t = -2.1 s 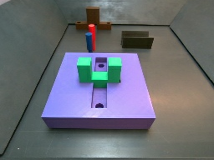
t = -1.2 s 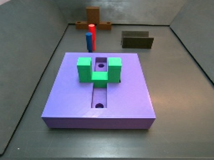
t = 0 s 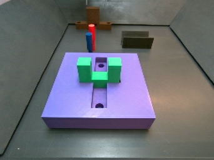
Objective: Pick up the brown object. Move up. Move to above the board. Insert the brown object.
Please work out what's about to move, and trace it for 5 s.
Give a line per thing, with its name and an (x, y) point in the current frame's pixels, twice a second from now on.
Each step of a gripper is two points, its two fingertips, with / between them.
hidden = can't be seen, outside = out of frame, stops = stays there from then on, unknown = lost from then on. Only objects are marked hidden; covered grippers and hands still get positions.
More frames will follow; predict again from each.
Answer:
gripper: (105, 6)/(87, 4) (101, 5)/(83, 3) (101, 5)/(84, 3) (101, 9)/(84, 7) (101, 11)/(84, 10) (101, 13)/(85, 12) (98, 13)/(88, 12) (97, 12)/(89, 11) (97, 12)/(89, 11) (96, 11)/(89, 11) (96, 1)/outside

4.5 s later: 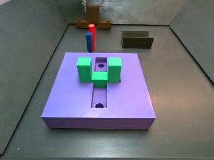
brown T-shaped block: (93, 18) hidden hidden hidden hidden hidden hidden (112, 0) (119, 0) (127, 0) (128, 4)
gripper: (96, 11)/(89, 11) (96, 1)/outside outside outside outside outside outside outside outside outside outside

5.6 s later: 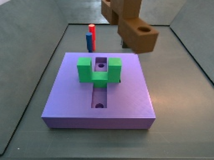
brown T-shaped block: (126, 14) (126, 29) (122, 44) (111, 51) (106, 55) (102, 58) (99, 61) (99, 64) (100, 68) (102, 68) (101, 68)
gripper: outside (130, 7)/(125, 0) (123, 26)/(121, 18) (111, 31)/(112, 23) (99, 32)/(101, 24) (92, 34)/(95, 25) (96, 44)/(99, 35) (96, 49)/(98, 40) (99, 53)/(100, 44) (104, 53)/(104, 44) (104, 53)/(105, 44)

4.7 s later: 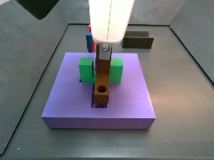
brown T-shaped block: (103, 68) (100, 69) (98, 69) (98, 72) (100, 72) (100, 72) (98, 73) (96, 73) (99, 72) (99, 72) (96, 74)
gripper: (104, 53)/(105, 44) (103, 54)/(104, 44) (95, 54)/(97, 45) (100, 56)/(101, 47) (101, 58)/(102, 49) (105, 58)/(105, 49) (97, 59)/(99, 50) (93, 59)/(95, 50) (97, 58)/(99, 49) (97, 59)/(99, 49) (92, 61)/(94, 51)

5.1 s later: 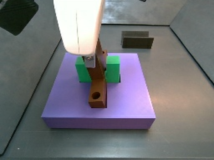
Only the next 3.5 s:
gripper: (91, 61)/(93, 51) (89, 57)/(91, 47) (91, 58)/(93, 48) (95, 59)/(97, 49) (94, 61)/(96, 51) (93, 62)/(95, 51) (93, 64)/(94, 54) (94, 65)/(95, 54)

